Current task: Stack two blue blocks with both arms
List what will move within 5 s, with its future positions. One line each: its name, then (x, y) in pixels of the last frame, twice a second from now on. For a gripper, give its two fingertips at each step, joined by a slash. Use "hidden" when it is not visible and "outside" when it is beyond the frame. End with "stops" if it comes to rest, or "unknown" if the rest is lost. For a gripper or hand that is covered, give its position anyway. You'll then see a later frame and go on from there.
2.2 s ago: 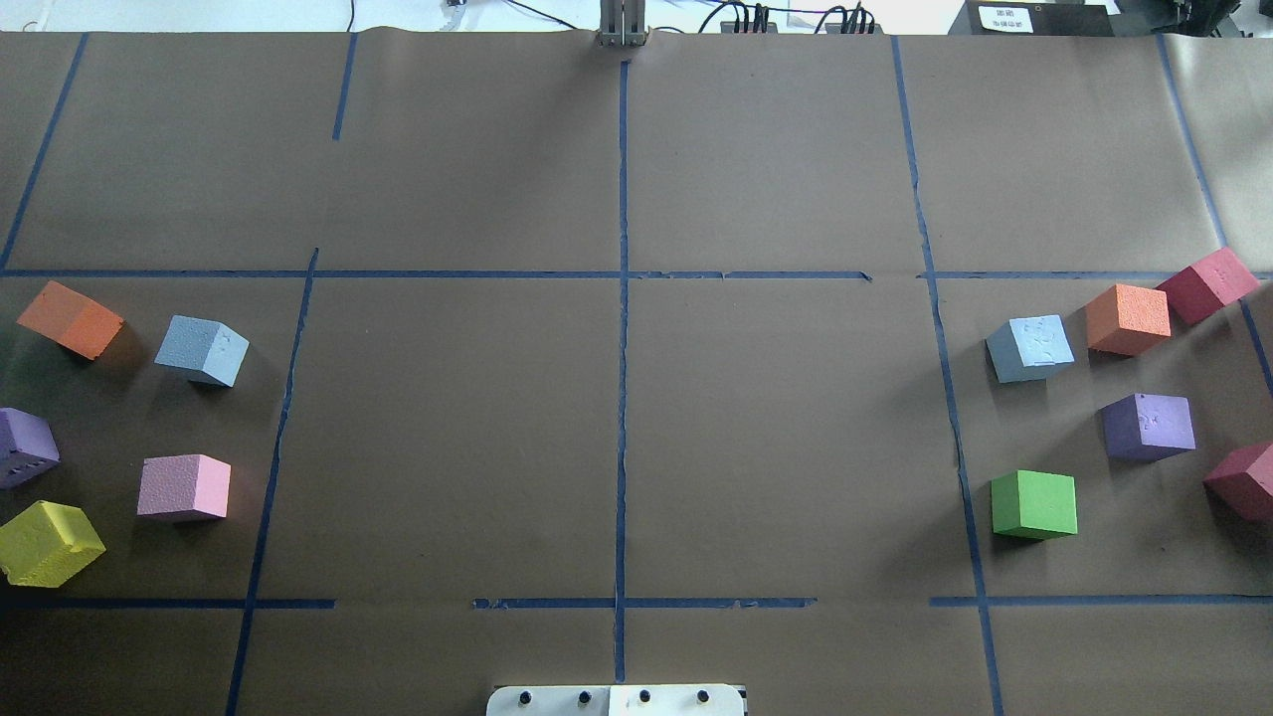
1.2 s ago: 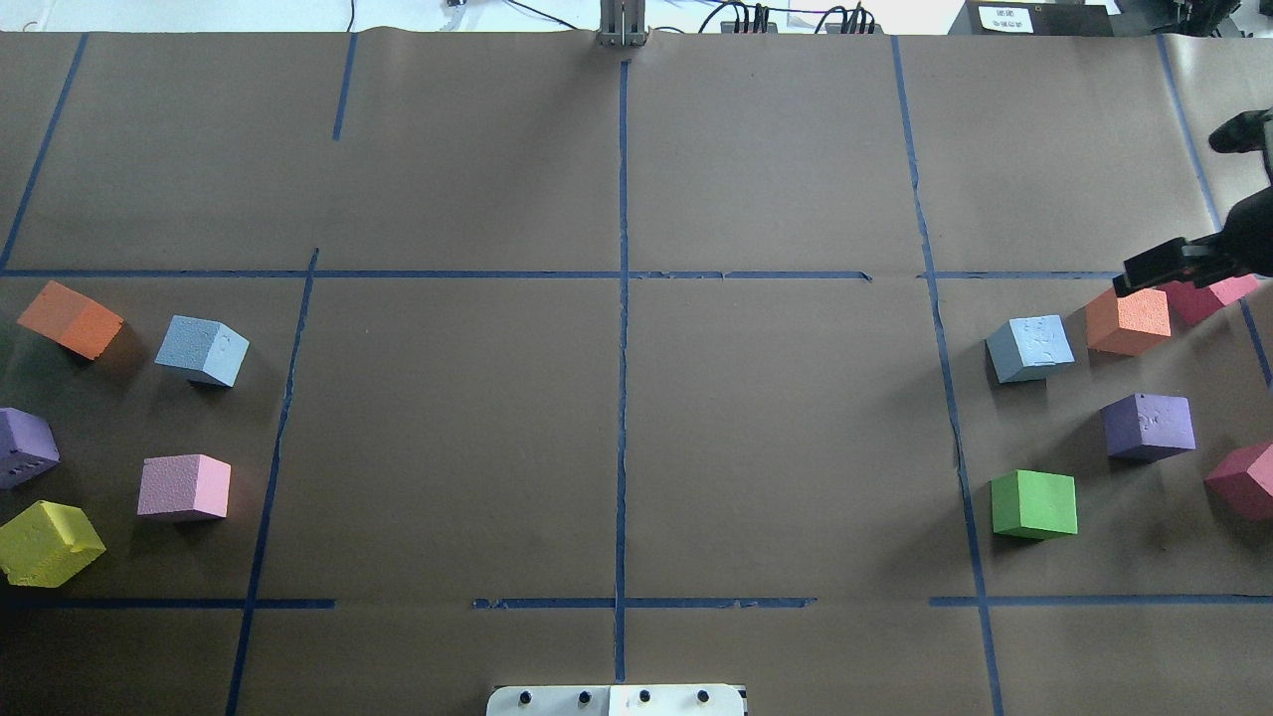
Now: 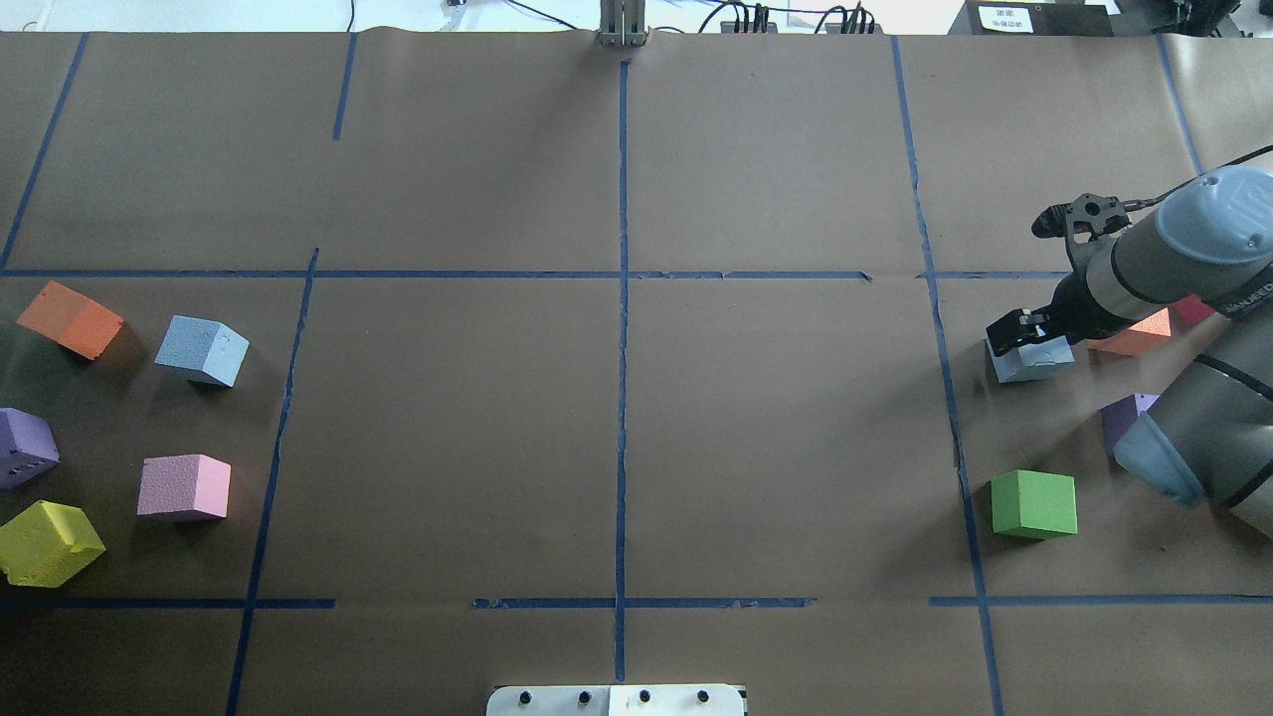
light blue block: (1028, 348) (1023, 344) (858, 327) (674, 307) (630, 322) (624, 325) (618, 328) stops
robot's left gripper: outside outside outside outside outside outside outside outside outside outside/(66, 288) (121, 325)/(192, 335)
robot's right gripper: (993, 348)/(1060, 337) (993, 351)/(1038, 343) (860, 311)/(906, 308) (647, 301)/(694, 304) (601, 323)/(647, 327) (571, 317)/(643, 325) (626, 210)/(702, 218) (912, 153)/(988, 141) (1226, 228)/outside outside outside

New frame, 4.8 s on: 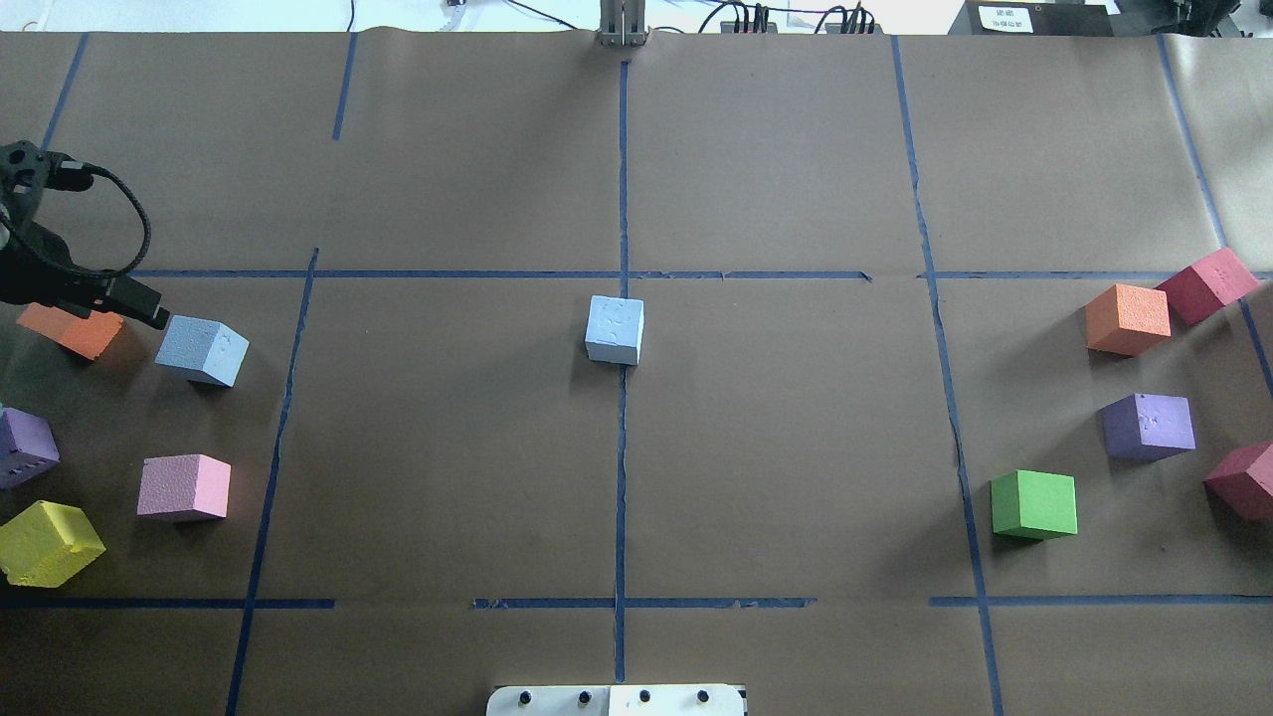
light blue block: (201, 350) (201, 350) (202, 350) (244, 338) (365, 299) (556, 304) (605, 309) stops
robot's left gripper: (92, 311)/(163, 321) (153, 343)/(225, 353) (180, 352)/(247, 364) (218, 346)/(260, 354) (350, 304)/(397, 307) (539, 306)/(586, 308) (586, 311)/(631, 316) (582, 313)/(635, 319) (575, 300)/(652, 306) (442, 237)/(520, 247) (49, 168)/(118, 197)

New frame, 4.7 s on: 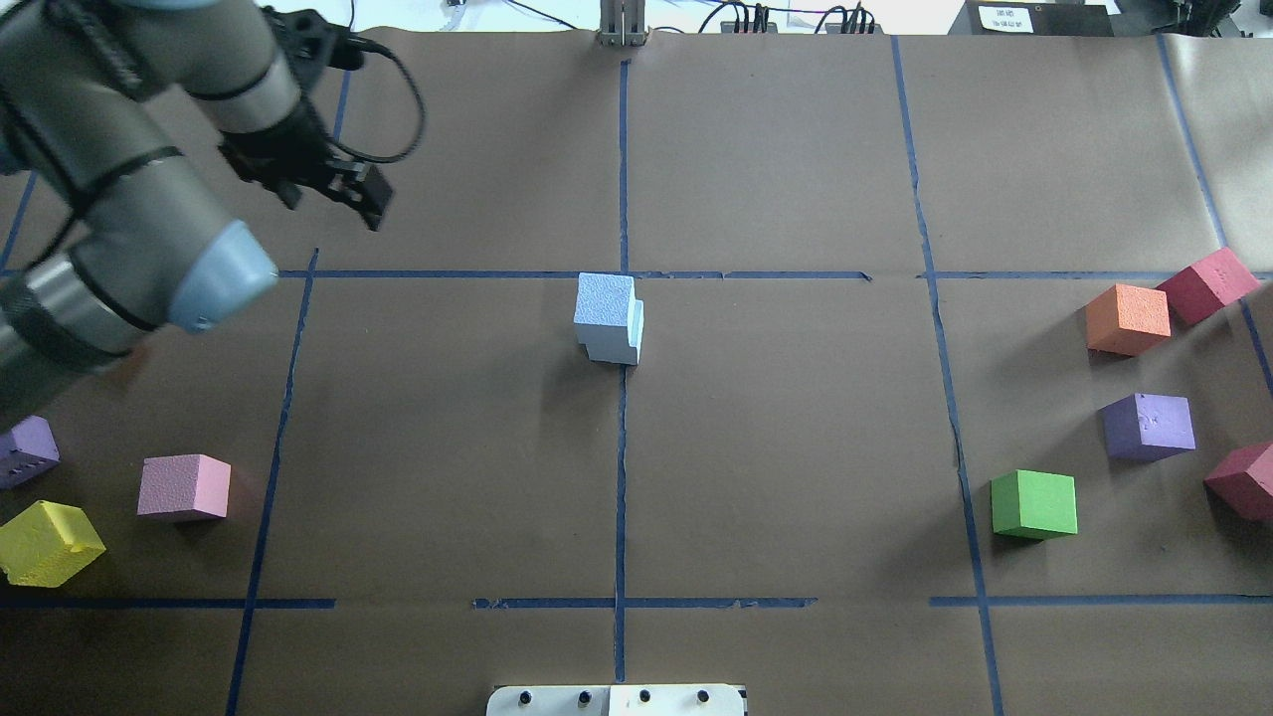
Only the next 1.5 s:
robot's left gripper: (307, 204)/(383, 223) outside outside outside

